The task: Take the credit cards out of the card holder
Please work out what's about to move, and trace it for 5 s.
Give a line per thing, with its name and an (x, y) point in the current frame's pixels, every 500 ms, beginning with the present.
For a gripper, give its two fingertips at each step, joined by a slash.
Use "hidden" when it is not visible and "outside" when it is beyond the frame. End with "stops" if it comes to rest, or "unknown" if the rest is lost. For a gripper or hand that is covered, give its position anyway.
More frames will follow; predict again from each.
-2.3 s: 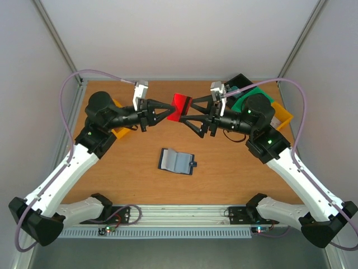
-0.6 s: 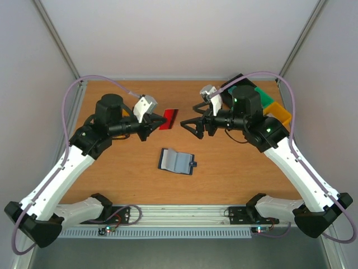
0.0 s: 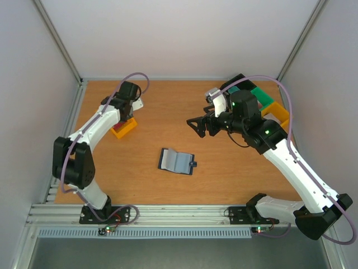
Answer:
robot's left gripper: (118, 109)/(118, 109) (114, 110)/(114, 111) (118, 117)/(118, 117) (117, 112)/(122, 122) (118, 102)/(130, 115) (149, 156)/(163, 162) (161, 160)/(171, 159) (168, 162)/(168, 162) stops
robot's right gripper: (189, 125)/(202, 107) (189, 127)/(202, 110) (189, 128)/(202, 111) (189, 130)/(202, 112) (194, 131)/(207, 119) (184, 159)/(193, 156) (183, 163)/(187, 161) (172, 153)/(175, 152) (185, 155)/(190, 153) (173, 163)/(177, 161) (177, 151)/(182, 150)

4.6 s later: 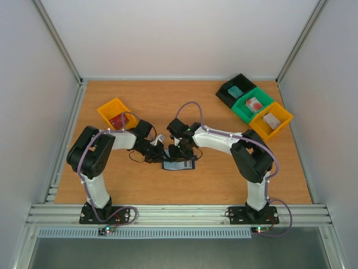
dark blue card holder: (178, 160) (178, 160) (178, 159) (178, 159) (174, 158) (171, 157) stops
white floral credit card: (186, 160) hidden (186, 159) (185, 159) (181, 158) (178, 158) (177, 157) (177, 157) (177, 157) (177, 157) hidden
robot's left gripper: (169, 161)/(169, 160) (169, 161)/(169, 160) (169, 161)/(169, 160) (168, 160)/(169, 160) (157, 152)/(165, 147) (151, 149)/(162, 142) (150, 146)/(161, 140) (151, 149)/(164, 143) (157, 153)/(169, 149) (162, 157)/(163, 156) (162, 157)/(162, 157)
robot's right gripper: (171, 163)/(175, 161) (183, 152)/(188, 151) (179, 161)/(184, 158) (170, 161)/(174, 159) (167, 157)/(171, 156) (160, 155)/(164, 154) (156, 153)/(162, 151) (172, 146)/(179, 143) (180, 159)/(188, 156) (176, 157)/(182, 154) (166, 147)/(172, 146)

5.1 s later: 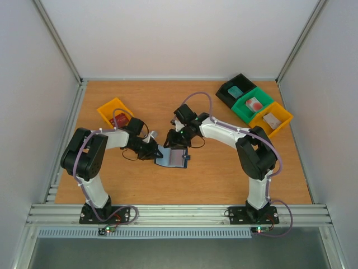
dark blue card holder: (171, 156) (171, 156) (174, 156) (173, 156) (173, 154) (172, 133) (176, 132) (180, 132) (181, 135) (182, 137) (179, 145)
white floral credit card: hidden (164, 155) (168, 154) (167, 154) (167, 151) (166, 130) (170, 131) (175, 133) (176, 135) (178, 137) (186, 139)
robot's left gripper: (162, 157)/(162, 157) (162, 157)/(162, 157) (163, 156)/(167, 154) (158, 154)/(166, 149) (165, 154)/(165, 154) (164, 132)/(164, 132) (168, 136)/(168, 137) (171, 136)/(171, 136) (173, 139)/(173, 139) (173, 140)/(173, 142) (175, 147)/(175, 147)
robot's right gripper: (165, 148)/(170, 147) (157, 150)/(163, 149) (171, 155)/(175, 155) (172, 155)/(176, 155) (175, 155)/(179, 155) (177, 137)/(179, 134) (180, 137)/(182, 134) (178, 139)/(178, 139) (181, 143)/(181, 141) (184, 143)/(184, 143) (193, 147)/(193, 147)

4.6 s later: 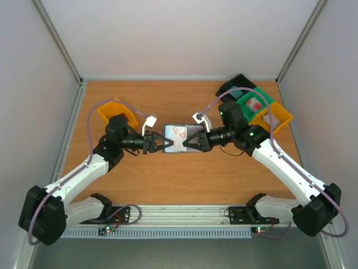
dark blue card holder: (182, 138) (178, 148) (175, 156) stops
white floral credit card: (179, 138) (189, 139) (199, 139) (188, 127) (160, 129) (157, 129) (156, 120) (153, 115) (153, 112) hidden hidden
robot's left gripper: (173, 143)/(173, 143) (174, 149)/(174, 149) (164, 158)/(167, 157) (154, 146)/(160, 146) (153, 134)/(151, 153) (158, 135)/(158, 135) (157, 126)/(157, 126) (153, 121)/(153, 121) (154, 118)/(154, 118) (159, 123)/(159, 123) (143, 127)/(150, 120)
robot's right gripper: (184, 144)/(184, 144) (200, 145)/(200, 145) (201, 143)/(201, 143) (192, 133)/(192, 133) (164, 135)/(164, 135) (162, 137)/(162, 137) (167, 125)/(170, 96) (168, 108)/(163, 95) (164, 112)/(161, 107) (159, 113)/(159, 113) (178, 94)/(178, 94)

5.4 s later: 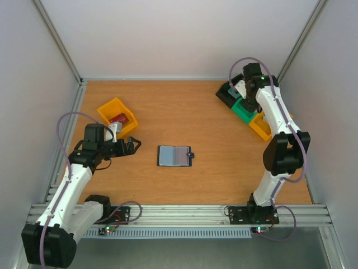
robot's left gripper: (124, 145)/(140, 143) (121, 143)/(138, 142) (121, 141)/(138, 140) (121, 141)/(138, 140) (121, 140)/(138, 139) (121, 140)/(138, 138) (121, 141)/(137, 139) (123, 141)/(139, 139) (140, 151)/(154, 149) (151, 161)/(163, 157) (158, 157)/(164, 156)
robot's right gripper: (252, 104)/(252, 104) (266, 109)/(266, 109) (273, 116)/(273, 116) (278, 117)/(278, 117) (277, 121)/(277, 121) (278, 121)/(278, 121) (276, 124)/(280, 117) (275, 118)/(286, 102) (271, 62)/(295, 56) (189, 137)/(198, 133) (178, 158)/(184, 156)

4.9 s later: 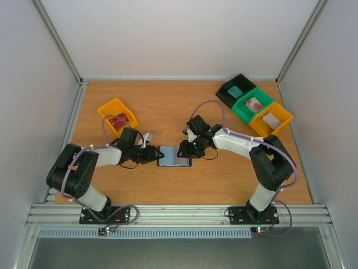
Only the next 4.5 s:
robot's left gripper: (158, 158)/(164, 156) (161, 157)/(164, 157) (163, 157)/(164, 157) (163, 157)/(164, 157) (163, 157)/(164, 157) (163, 157)/(163, 157) (163, 157)/(163, 157) (162, 156)/(163, 156) (163, 157)/(163, 157) (167, 156)/(167, 156)
robot's right gripper: (178, 157)/(184, 156) (182, 160)/(189, 158) (180, 159)/(185, 158) (172, 156)/(177, 154) (172, 156)/(178, 153) (171, 155)/(175, 154) (170, 154)/(173, 154) (167, 151)/(168, 151) (171, 154)/(171, 154) (177, 154)/(177, 154)

